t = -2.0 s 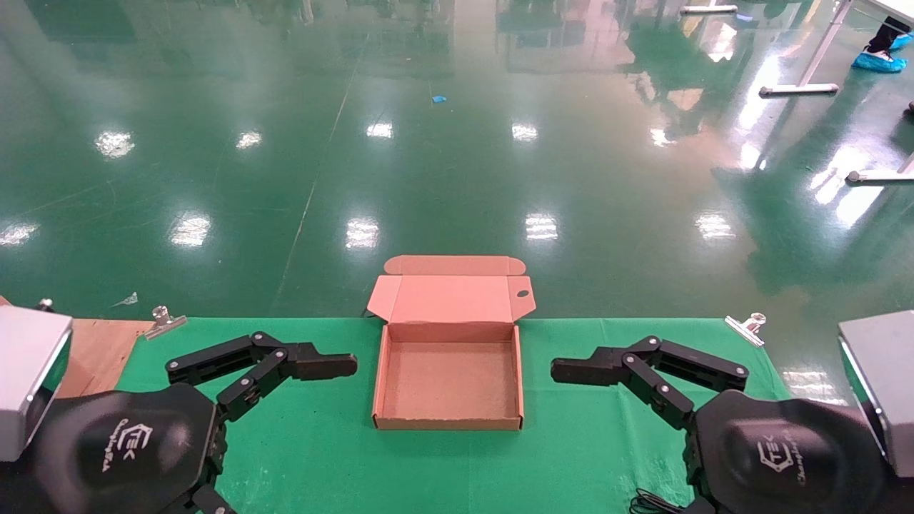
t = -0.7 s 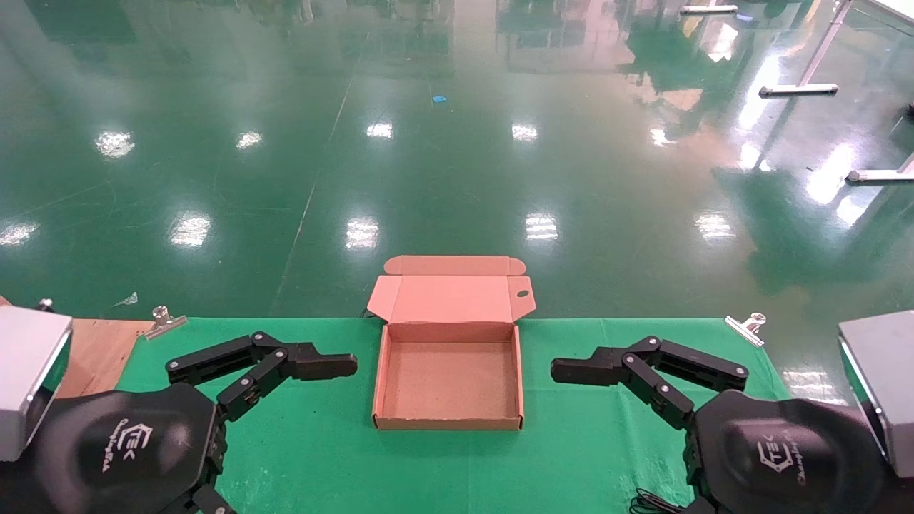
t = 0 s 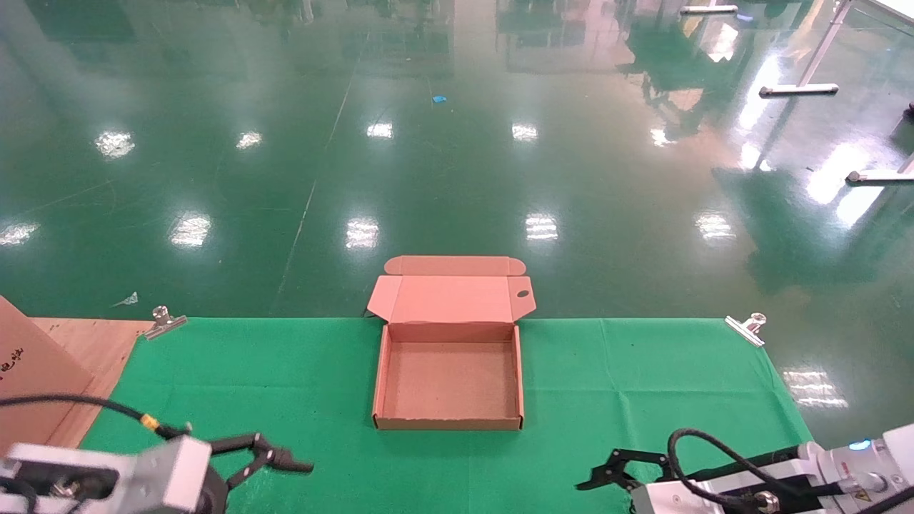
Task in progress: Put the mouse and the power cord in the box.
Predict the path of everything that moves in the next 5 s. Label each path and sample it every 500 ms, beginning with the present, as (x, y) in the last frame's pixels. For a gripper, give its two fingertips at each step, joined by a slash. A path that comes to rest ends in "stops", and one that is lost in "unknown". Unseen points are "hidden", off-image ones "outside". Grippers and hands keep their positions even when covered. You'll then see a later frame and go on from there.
black wired mouse: (663, 505) (663, 505) (663, 505) (663, 505) (663, 505) (663, 505) (694, 496) (732, 485) (670, 433) (607, 388) (545, 343)
black bundled power cord: hidden hidden hidden hidden hidden hidden hidden (261, 473) (295, 426) (347, 374) (398, 323)
robot's left gripper: outside/(304, 480) outside/(256, 495) outside/(268, 492) outside/(252, 505) outside/(246, 505) outside outside (235, 504)/(241, 489) (278, 407)/(283, 393) (339, 326)/(344, 313) (372, 312)/(377, 299)
robot's right gripper: outside/(586, 504) outside/(651, 487) outside/(667, 489) outside/(673, 488) outside/(674, 496) outside/(681, 510) outside (679, 472)/(676, 466) (622, 370)/(620, 365) (556, 301)/(554, 295) (536, 293)/(534, 287)

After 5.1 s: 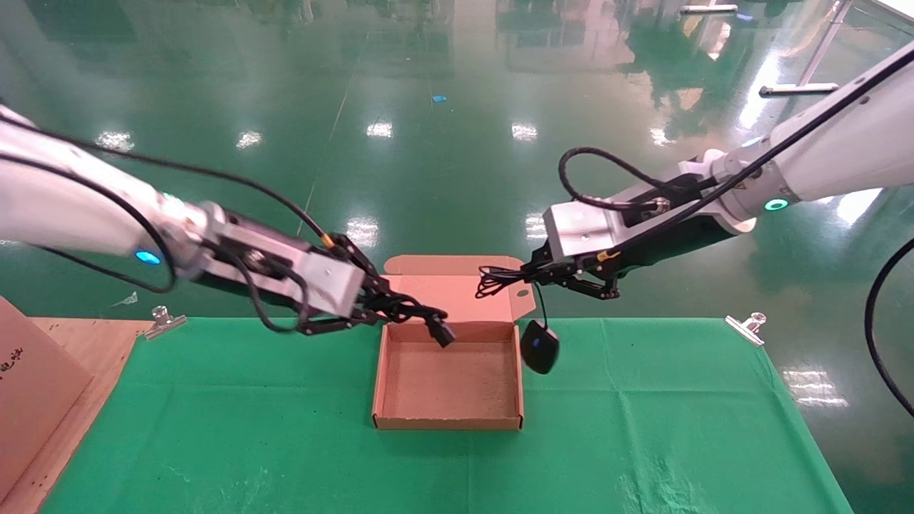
black wired mouse: (533, 334) (548, 338) (564, 342) (544, 344) (500, 343) (458, 346) (418, 362) (428, 367) (432, 380) stops
black bundled power cord: (408, 313) (435, 334) (461, 354) (471, 366) (469, 372) (469, 378) stops
robot's left gripper: (380, 309)/(384, 297) (422, 322)/(425, 311) (452, 362)/(456, 352) (454, 364)/(458, 351) (434, 369)/(440, 340) (331, 384)/(335, 330) (261, 413)/(261, 351) (255, 416)/(254, 353) (257, 416)/(256, 353) (288, 410)/(281, 344) (321, 409)/(310, 334)
robot's right gripper: (536, 292)/(535, 287) (563, 292)/(561, 287) (590, 302)/(588, 297) (579, 310)/(578, 304) (528, 306)/(526, 300) (457, 310)/(456, 305) (415, 330)/(415, 325) (448, 352)/(447, 348) (448, 356)/(448, 346) (437, 392)/(440, 360) (435, 418)/(450, 361)

